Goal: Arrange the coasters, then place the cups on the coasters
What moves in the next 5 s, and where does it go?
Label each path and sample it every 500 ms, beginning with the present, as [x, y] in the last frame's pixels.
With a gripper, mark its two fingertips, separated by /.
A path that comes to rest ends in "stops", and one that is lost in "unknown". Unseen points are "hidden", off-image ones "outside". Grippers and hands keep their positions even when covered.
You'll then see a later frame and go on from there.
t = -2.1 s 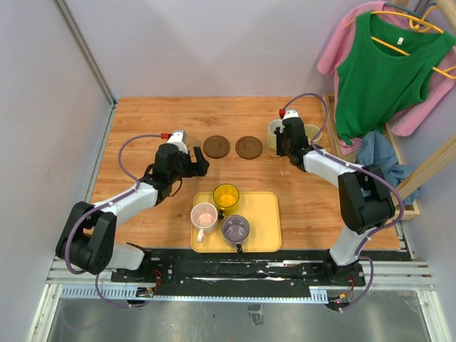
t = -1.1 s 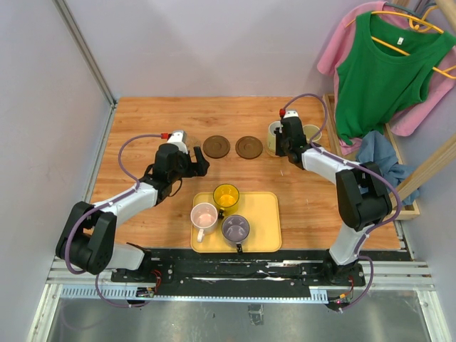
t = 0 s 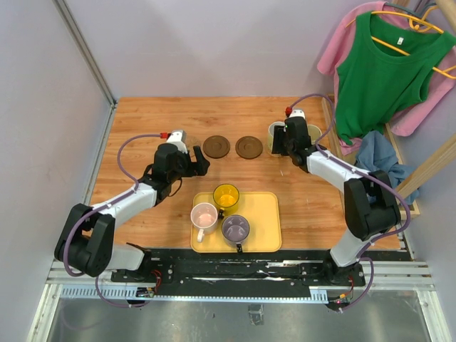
purple mug: [235, 230] [235, 230] [235, 230] [235, 230] [235, 230] [235, 230] [236, 229] [244, 223] [252, 211] stops
robot's left gripper: [189, 163]/[209, 162] [189, 161]/[208, 161] [188, 162]/[208, 161] [189, 162]/[209, 162] [189, 164]/[209, 164] [188, 166]/[208, 166] [188, 170]/[207, 170] stops
robot's right gripper: [274, 146]/[287, 146] [270, 151]/[283, 151] [272, 155]/[287, 155] [273, 154]/[299, 156] [251, 188]/[275, 182] [243, 224]/[263, 209] [246, 225]/[259, 216] [255, 213]/[256, 212] [258, 201]/[269, 195] [250, 204]/[274, 194] [244, 216]/[268, 207]

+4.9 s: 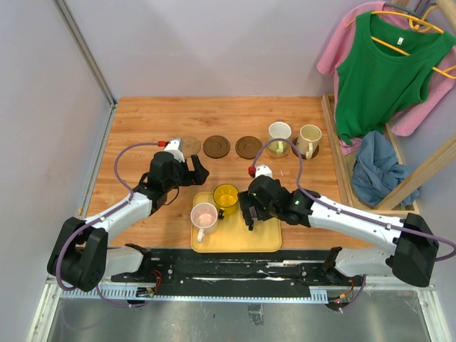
purple mug: [252, 210] [254, 210] [255, 209] [256, 207] [258, 206] hidden hidden [246, 139] stops
robot's right gripper: [244, 215]/[268, 206] [248, 222]/[272, 214] [255, 224]/[275, 218] [258, 221]/[266, 219] [262, 220]/[265, 219] [256, 194]/[260, 193] [251, 163]/[255, 162] [247, 151]/[251, 150] [249, 156]/[252, 156] [249, 157]/[253, 157] [245, 156]/[258, 155]

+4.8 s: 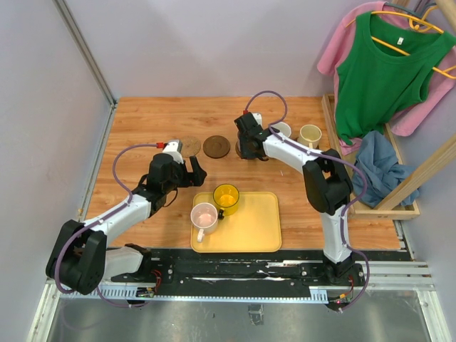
yellow mug: [226, 199] [226, 199] [226, 199] [226, 199] [226, 199] [226, 199] [227, 199] [233, 205] [239, 210] stops
robot's left gripper: [186, 173]/[206, 173] [186, 173]/[206, 173] [187, 173]/[206, 173] [186, 172]/[206, 172] [187, 173]/[207, 173] [200, 178]/[202, 179] [213, 187]/[214, 187] [226, 193]/[226, 193] [227, 195]/[230, 197] [212, 176]/[229, 183] [206, 180]/[224, 186]
robot's right gripper: [246, 156]/[256, 155] [245, 156]/[258, 155] [244, 157]/[256, 156] [241, 158]/[253, 157] [240, 163]/[258, 162] [245, 177]/[260, 174] [250, 185]/[264, 183] [252, 189]/[266, 187] [241, 206]/[266, 198] [234, 218]/[258, 208] [230, 220]/[254, 209]

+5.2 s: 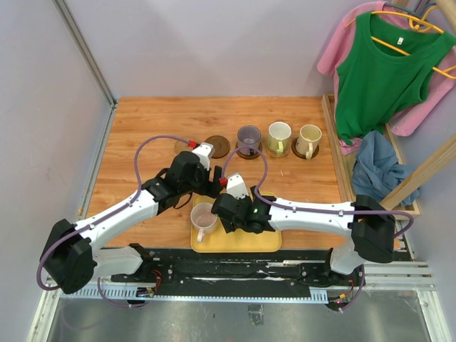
yellow mug: [239, 211] [243, 211] [243, 212] [242, 212] hidden hidden [218, 132] [218, 132] [216, 135] stops
robot's left gripper: [205, 180]/[223, 186] [205, 182]/[223, 188] [205, 181]/[223, 187] [203, 181]/[222, 187] [199, 181]/[219, 186] [183, 171]/[206, 173] [173, 173]/[196, 172] stops
robot's right gripper: [230, 221]/[254, 210] [246, 227]/[271, 216] [248, 227]/[265, 219] [247, 230]/[254, 226] [247, 222]/[250, 221] [231, 180]/[234, 179] [218, 150]/[221, 149] [218, 144]/[221, 143] [214, 148]/[217, 147] [219, 150]/[221, 150] [218, 154]/[221, 153]

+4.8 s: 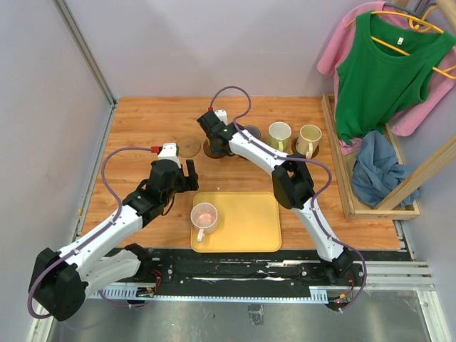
pale pink mug: [204, 219] [204, 219] [204, 219] [204, 219] [204, 219] [204, 219] [204, 219] [204, 218] [203, 217] [203, 215] [206, 209]
robot's left gripper: [174, 176]/[196, 175] [175, 176]/[197, 175] [175, 176]/[197, 175] [175, 176]/[197, 174] [175, 176]/[197, 175] [178, 187]/[201, 186] [183, 209]/[206, 209] [187, 225]/[210, 226] [190, 230]/[213, 231] [201, 231]/[205, 231] [201, 228]/[205, 229]
robot's right gripper: [219, 152]/[222, 152] [218, 154]/[221, 153] [208, 159]/[221, 157] [206, 157]/[219, 155] [209, 159]/[223, 156] [230, 153]/[255, 147] [244, 154]/[270, 150] [244, 154]/[270, 150] [246, 156]/[271, 152] [247, 157]/[272, 154] [249, 163]/[275, 160]

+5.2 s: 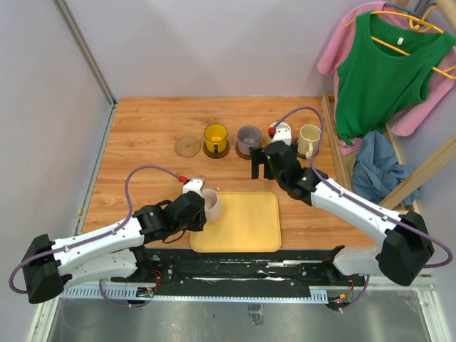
pale pink mug: [207, 206] [202, 180] [184, 151] [184, 137] [186, 136] [186, 138] stops
robot's left gripper: [202, 218]/[206, 219] [197, 193]/[201, 193] [181, 164]/[185, 164] [182, 147]/[185, 147] [184, 146]/[187, 146] [183, 149]/[186, 149] [182, 151]/[186, 151] [181, 152]/[185, 152] [182, 152]/[185, 152] [177, 153]/[191, 153] [168, 149]/[187, 148]
robot's right gripper: [255, 165]/[280, 162] [274, 163]/[300, 164] [278, 164]/[303, 164] [276, 166]/[300, 166] [275, 167]/[298, 167] [273, 168]/[296, 168] [270, 170]/[294, 170] [268, 172]/[292, 171] stops

